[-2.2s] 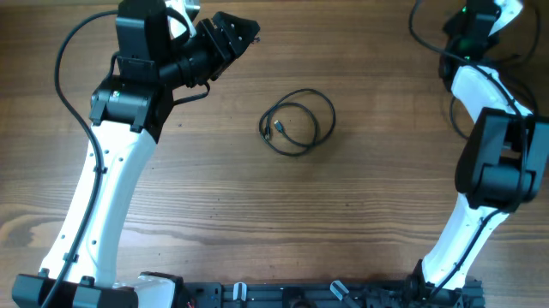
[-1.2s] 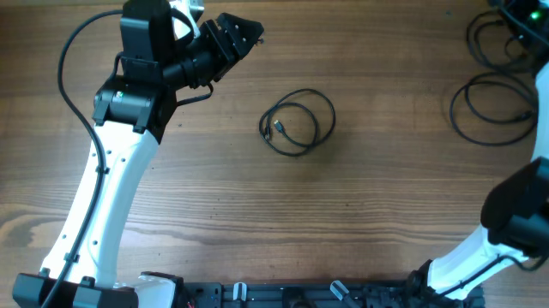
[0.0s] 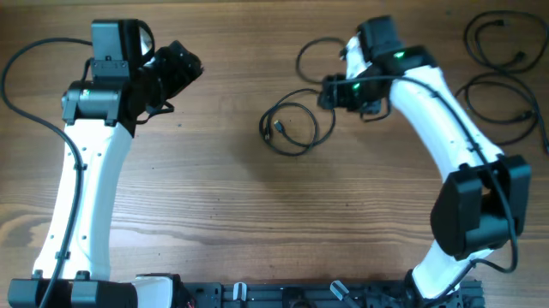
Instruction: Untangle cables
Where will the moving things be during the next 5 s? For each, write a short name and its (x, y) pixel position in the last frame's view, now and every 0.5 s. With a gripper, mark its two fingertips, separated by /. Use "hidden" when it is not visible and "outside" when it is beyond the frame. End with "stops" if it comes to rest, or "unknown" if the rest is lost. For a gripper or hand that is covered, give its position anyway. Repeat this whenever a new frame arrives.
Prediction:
short coiled black USB cable: (297, 122) (297, 122) (298, 125) (299, 127) (310, 141) (308, 139) (369, 121) (465, 149) (520, 185) (515, 185) (513, 185)
robot's right gripper: (317, 106)/(345, 109) (303, 136)/(328, 136) (308, 140)/(333, 141) (316, 144)/(336, 145) (335, 152)/(341, 152) (336, 148)/(336, 148) (405, 100)/(405, 100) outside outside outside (444, 91)/(474, 107)

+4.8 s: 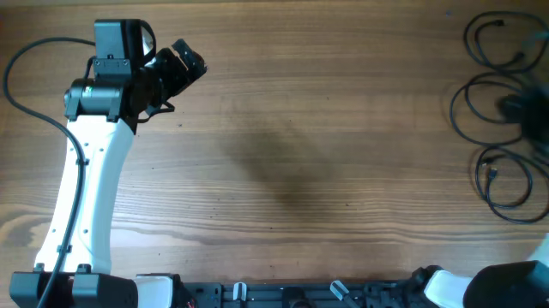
robot's left gripper: (167, 88)/(201, 61) (167, 88)/(201, 61) (167, 88)/(201, 61) (167, 88)/(201, 61) (167, 88)/(200, 61) (167, 88)/(200, 61) (167, 88)/(200, 61) (167, 88)/(200, 61) (163, 89)/(196, 60) (142, 81)/(177, 51) (103, 107)/(143, 75)
robot's right gripper: (497, 101)/(522, 125) (412, 86)/(452, 94) (415, 89)/(452, 112) (401, 89)/(449, 83) (390, 133)/(441, 118) (379, 156)/(425, 142) (374, 165)/(415, 155) stops

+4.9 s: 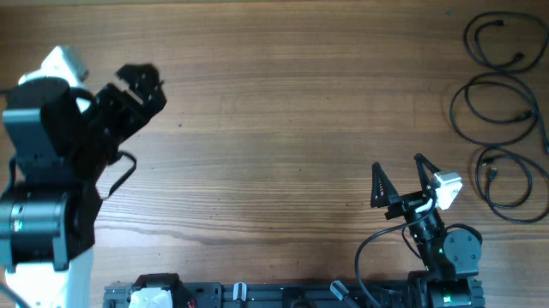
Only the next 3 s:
robot's left gripper: (112, 103)/(151, 72) (91, 110)/(137, 90) (112, 142)/(163, 140) (132, 157)/(180, 157) (140, 164)/(185, 162) stops

